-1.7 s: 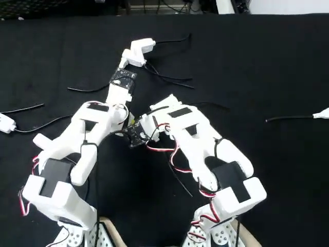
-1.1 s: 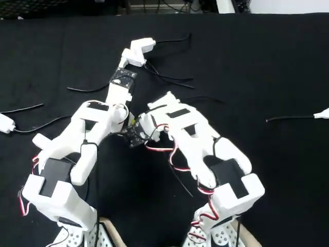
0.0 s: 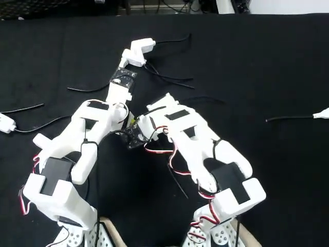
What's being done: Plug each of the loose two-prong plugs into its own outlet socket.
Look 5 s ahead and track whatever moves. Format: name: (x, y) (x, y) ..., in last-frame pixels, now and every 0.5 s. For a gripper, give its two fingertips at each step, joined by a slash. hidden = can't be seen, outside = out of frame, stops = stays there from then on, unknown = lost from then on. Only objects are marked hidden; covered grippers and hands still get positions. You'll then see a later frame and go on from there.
white outlet socket with black cord: hidden hidden hidden (147, 125) (147, 125) (150, 126) (151, 127) (151, 127) (148, 128) (137, 131) (135, 132)
left gripper: (135, 129)/(141, 126) (135, 129)/(142, 126) (135, 129)/(143, 126) (135, 129)/(143, 126) (135, 129)/(143, 126) (131, 127)/(144, 125) (115, 119)/(138, 116) (106, 108)/(137, 103) (128, 113)/(159, 116) (120, 119)/(148, 122) (92, 126)/(120, 120)
right gripper: (150, 120)/(148, 111) (151, 120)/(149, 110) (152, 119)/(151, 110) (153, 119)/(152, 110) (153, 119)/(152, 110) (158, 120)/(156, 110) (180, 131)/(182, 120) (188, 137)/(193, 127) (187, 139)/(195, 131) (189, 141)/(199, 132) (191, 140)/(202, 133)

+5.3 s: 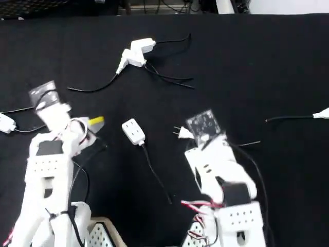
left gripper: (75, 131)/(104, 118) (71, 132)/(98, 118) (72, 132)/(100, 118) (73, 132)/(101, 118) (73, 132)/(101, 118) (73, 132)/(101, 118) (73, 132)/(101, 118) (73, 132)/(101, 118) (73, 132)/(101, 118) (81, 124)/(111, 117) (101, 122)/(131, 120)
right gripper: (192, 140)/(204, 133) (196, 118)/(209, 115) (192, 125)/(200, 114) (201, 128)/(201, 114) (196, 131)/(196, 118) (192, 133)/(191, 121) (188, 135)/(187, 124) (188, 134)/(189, 125) (187, 133)/(189, 125) (177, 136)/(178, 128) (161, 143)/(163, 135)

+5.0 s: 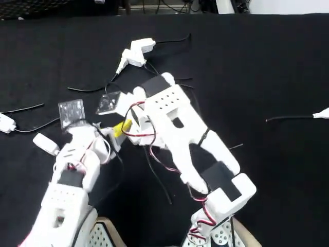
left gripper: (101, 122)/(131, 120) (104, 115)/(132, 120) (103, 110)/(131, 117) (102, 108)/(130, 116) (104, 110)/(134, 119) (103, 115)/(135, 120) (86, 121)/(117, 118) (71, 128)/(102, 121) (71, 128)/(102, 121) (76, 126)/(107, 121) (80, 123)/(111, 122)
right gripper: (161, 143)/(163, 135) (153, 140)/(157, 133) (146, 137)/(152, 130) (148, 134)/(153, 127) (149, 121)/(155, 115) (153, 113)/(160, 107) (151, 110)/(157, 104) (133, 117)/(139, 112) (131, 120)/(138, 114) (131, 128)/(137, 122) (131, 136)/(137, 129)

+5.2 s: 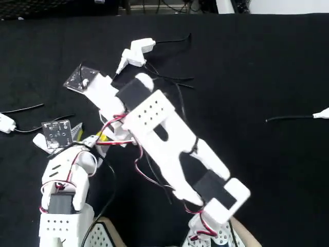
left gripper: (82, 122)/(113, 122) (88, 122)/(119, 123) (72, 127)/(103, 120) (71, 127)/(102, 120) (71, 127)/(102, 120) (71, 127)/(102, 120) (71, 127)/(102, 120) (74, 125)/(106, 120) (83, 121)/(114, 119) (92, 117)/(123, 119) (98, 114)/(128, 120)
right gripper: (131, 139)/(137, 132) (134, 137)/(139, 130) (130, 121)/(137, 115) (129, 123)/(135, 117) (129, 123)/(136, 117) (130, 123)/(136, 117) (130, 123)/(137, 118) (131, 125)/(138, 120) (134, 128)/(141, 123) (137, 132)/(144, 127) (138, 133)/(145, 128)

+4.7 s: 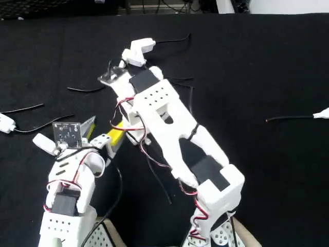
white two-prong plug with black cord: (143, 134) (143, 133) (150, 142) (153, 165) (156, 184) stops
left gripper: (96, 116)/(126, 119) (99, 113)/(130, 120) (101, 115)/(132, 124) (87, 116)/(119, 119) (70, 118)/(103, 114) (94, 136)/(124, 142) (107, 154)/(131, 168) (128, 156)/(153, 168) (135, 154)/(163, 160) (123, 153)/(152, 155) (111, 153)/(141, 151)
right gripper: (138, 133)/(145, 128) (138, 132)/(145, 127) (144, 138)/(153, 132) (150, 154)/(160, 147) (158, 169)/(169, 160) (192, 156)/(204, 152) (210, 148)/(222, 147) stops

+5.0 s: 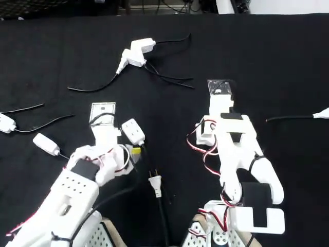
left gripper: (111, 153)/(141, 151) (110, 149)/(140, 148) (109, 145)/(140, 146) (112, 146)/(142, 144) (116, 149)/(145, 145) (127, 158)/(154, 156) (138, 168)/(162, 167) (147, 175)/(169, 174) (151, 176)/(173, 176) (151, 178)/(171, 178) (152, 179)/(162, 179)

